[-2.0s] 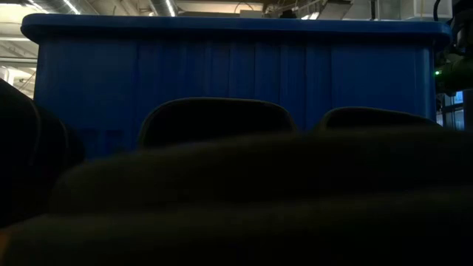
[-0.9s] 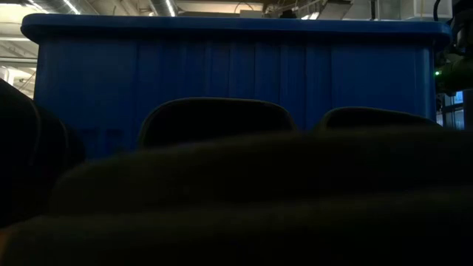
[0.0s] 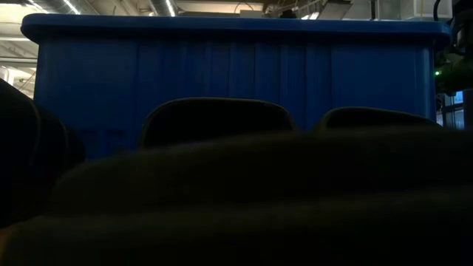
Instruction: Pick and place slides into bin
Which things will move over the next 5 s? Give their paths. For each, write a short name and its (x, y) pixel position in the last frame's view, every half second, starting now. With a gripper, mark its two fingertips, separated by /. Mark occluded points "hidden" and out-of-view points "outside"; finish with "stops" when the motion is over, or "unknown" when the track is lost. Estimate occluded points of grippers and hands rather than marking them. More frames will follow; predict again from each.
black slide sandal: (26, 155) (26, 155) (31, 145) (29, 149) stops
left gripper: outside outside outside outside outside outside outside outside (194, 74)/(210, 74) (195, 92)/(211, 92) (193, 115)/(209, 115)

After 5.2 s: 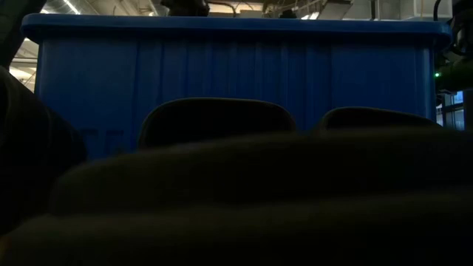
left gripper: (191, 122)/(207, 122) (189, 128)/(205, 128) (185, 135)/(203, 135) (178, 137)/(207, 137) (181, 119)/(214, 119) (186, 96)/(222, 96) (192, 74)/(229, 74) outside outside outside outside

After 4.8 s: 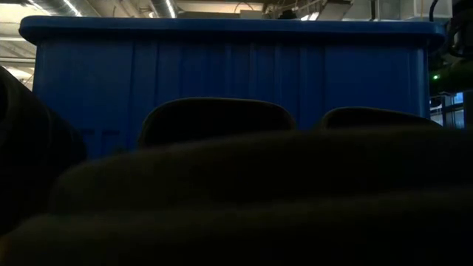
black slide sandal: (28, 151) (28, 151) (29, 150) (30, 148) (32, 145) (42, 120) hidden hidden hidden hidden hidden
left gripper: outside outside outside outside outside outside outside outside outside (201, 92)/(217, 92) (201, 118)/(217, 118)

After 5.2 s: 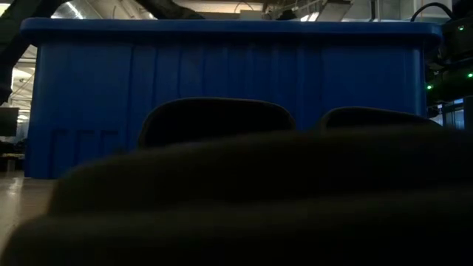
left gripper: (201, 129)/(217, 129) (196, 133)/(212, 133) (190, 134)/(206, 134) (188, 134)/(205, 134) (183, 134)/(209, 134) (179, 134)/(213, 134) (179, 132)/(213, 132) (180, 109)/(216, 109) (181, 78)/(219, 78) (170, 28)/(218, 27) outside

